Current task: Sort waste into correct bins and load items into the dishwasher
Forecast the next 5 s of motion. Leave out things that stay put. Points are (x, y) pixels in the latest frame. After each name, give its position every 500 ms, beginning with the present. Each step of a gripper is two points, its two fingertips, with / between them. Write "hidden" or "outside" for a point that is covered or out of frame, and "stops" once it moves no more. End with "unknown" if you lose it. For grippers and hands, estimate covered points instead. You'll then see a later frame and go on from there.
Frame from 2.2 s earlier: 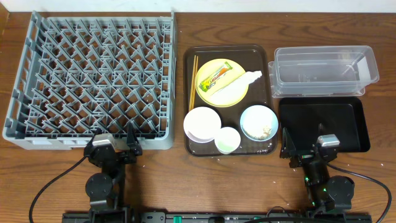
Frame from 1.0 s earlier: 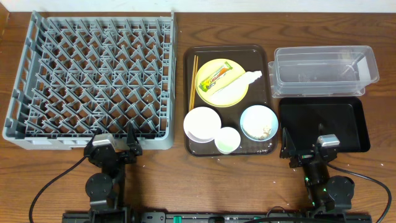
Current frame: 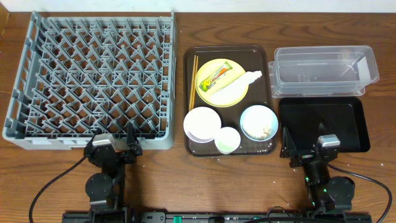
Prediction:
white crumpled napkin: (236, 84) (236, 84) (236, 84) (236, 84) (236, 84) (236, 84) (236, 84) (236, 84) (236, 84) (235, 86) (250, 73)
robot's left gripper: (101, 129)/(131, 125) (101, 129)/(130, 125) (91, 121)/(123, 116) (82, 111)/(117, 106) (74, 93)/(111, 87) (77, 79)/(112, 74) stops
robot's right gripper: (286, 128)/(318, 124) (287, 126)/(320, 123) (293, 124)/(330, 119) (295, 107)/(334, 99) (288, 79)/(324, 69) (284, 66)/(319, 56) (255, 49)/(286, 44) (228, 49)/(248, 55) (227, 75)/(241, 81) (233, 84)/(235, 85) (239, 79)/(239, 79)

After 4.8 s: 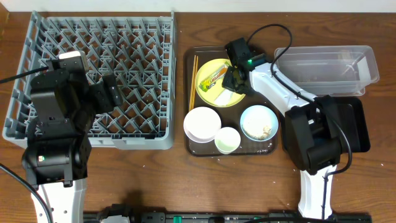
white crumpled napkin: (235, 89) (273, 49) (305, 66) (306, 76) (306, 76) (306, 76) (306, 76) (306, 76) (306, 76) (306, 76) hidden
green and orange snack wrapper: (215, 76) (215, 76) (215, 76) (215, 76) (215, 76) (215, 76) (215, 82) (228, 78) hidden hidden hidden
robot's right gripper: (235, 87)/(235, 87) (295, 38)/(295, 38) (313, 59)/(316, 63) (290, 35)/(307, 47) (211, 48)/(230, 53) (210, 67)/(225, 73) (216, 77)/(219, 79) (236, 70)/(236, 70) (320, 69)/(320, 69) (308, 61)/(328, 81) (268, 71)/(296, 77)

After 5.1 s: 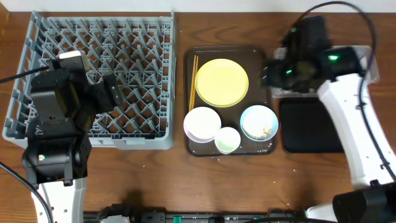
light blue bowl: (259, 123) (259, 123) (259, 123) (259, 123) (259, 121) (259, 116) (298, 116) (308, 116) (311, 115) (315, 110) (323, 110)
rice food scraps: (259, 126) (259, 126) (259, 126) (259, 126) (258, 124) (258, 120) (296, 120) (309, 125) (312, 131) stops
robot's right gripper: (256, 82)/(281, 84) (237, 108)/(255, 108) (240, 119)/(248, 119) (238, 123)/(242, 123) (241, 125)/(241, 125) (241, 118)/(241, 118) (282, 112)/(282, 112) (300, 113)/(300, 113) (310, 110)/(310, 110) (315, 105)/(315, 105) (332, 106)/(332, 106)

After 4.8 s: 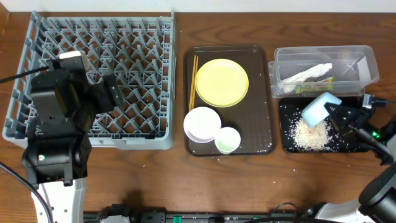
light blue bowl: (321, 110) (326, 111) (327, 112) (324, 109) (304, 92) (269, 95) (258, 113) (254, 121) stops
robot's left gripper: (78, 81)/(113, 75) (78, 81)/(113, 75) (78, 81)/(113, 75) (78, 81)/(113, 75) (78, 81)/(113, 75) (78, 81)/(113, 75) (78, 81)/(113, 75) (78, 81)/(113, 75) (78, 81)/(113, 75) (101, 91)/(133, 89) (108, 96)/(138, 91)
robot's right gripper: (326, 105)/(326, 105) (334, 106)/(334, 106) (334, 106)/(334, 106) (329, 105)/(329, 105) (291, 87)/(291, 87) (247, 100)/(247, 100) (236, 121)/(236, 121) (237, 125)/(237, 125) (234, 120)/(241, 119) (234, 115)/(245, 114) (232, 132)/(241, 130)

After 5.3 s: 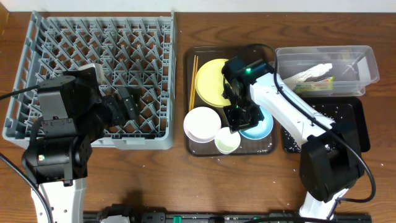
pale greenish-white cup: (227, 140) (225, 138) (226, 101) (219, 80) (201, 79) (183, 78) (179, 81) (178, 85) stops
pale pink bowl: (202, 125) (202, 117) stops
robot's left gripper: (109, 98)/(138, 91) (112, 103)/(139, 93) (135, 104)/(155, 91) (166, 94)/(174, 82) (176, 96)/(181, 88) (176, 92)/(181, 86) (176, 91)/(181, 84) (175, 89)/(181, 82) (175, 89)/(180, 81) (175, 88)/(179, 82) (168, 83)/(176, 77)
robot's right gripper: (232, 132)/(241, 130) (236, 137)/(236, 137) (236, 111)/(236, 111) (221, 69)/(221, 69) (192, 73)/(192, 73) (189, 76)/(189, 76) (189, 77)/(189, 77) (189, 81)/(189, 81) (186, 84)/(186, 84) (185, 84)/(187, 82) (211, 70)/(219, 70)

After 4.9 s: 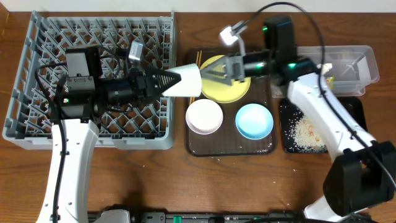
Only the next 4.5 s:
pale greenish-white cup: (182, 81) (165, 97) (148, 112) (147, 117) (149, 120) (151, 125) (152, 126) hidden hidden hidden
robot's left gripper: (172, 84)/(178, 78) (138, 93)/(153, 84) (127, 110)/(148, 104) (135, 118)/(155, 114) (136, 116)/(159, 112) (133, 120)/(159, 116) (165, 95)/(194, 97) (188, 98)/(214, 99) (198, 106)/(222, 110) (190, 98)/(206, 109)
robot's right gripper: (201, 73)/(207, 70) (228, 85)/(248, 88) (237, 93)/(263, 92) (238, 95)/(265, 94) (238, 95)/(265, 93) (238, 95)/(264, 93) (243, 81)/(270, 80) (264, 74)/(294, 73) (273, 71)/(305, 75) (273, 73)/(306, 77)

